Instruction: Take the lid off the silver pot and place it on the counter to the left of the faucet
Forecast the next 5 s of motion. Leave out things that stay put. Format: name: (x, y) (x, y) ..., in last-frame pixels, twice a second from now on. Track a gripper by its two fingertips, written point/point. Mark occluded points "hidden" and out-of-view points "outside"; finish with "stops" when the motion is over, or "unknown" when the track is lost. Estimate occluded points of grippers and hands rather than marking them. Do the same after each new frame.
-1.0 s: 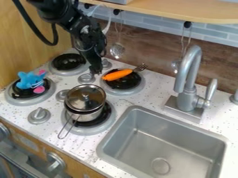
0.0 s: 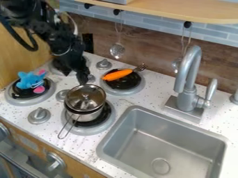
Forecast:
silver pot lid: (85, 98) (85, 98) (85, 98) (85, 98) (85, 98) (81, 97) (81, 87) (101, 85) (120, 84) (131, 88) (135, 93)
black robot gripper: (83, 85)/(66, 76) (85, 90)/(67, 81) (86, 100)/(71, 91) (89, 103)/(75, 95) (89, 101)/(82, 97) (86, 98)/(79, 95) (85, 87)/(79, 84) (104, 87)/(98, 83) (124, 86)/(118, 83) (134, 89)/(128, 86) (138, 95)/(133, 92)

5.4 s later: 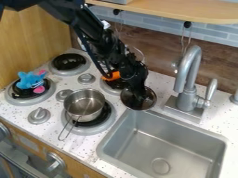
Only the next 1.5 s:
black robot gripper: (142, 100)/(136, 96) (144, 100)/(137, 96) (144, 103)/(133, 96) (139, 97)/(127, 88)

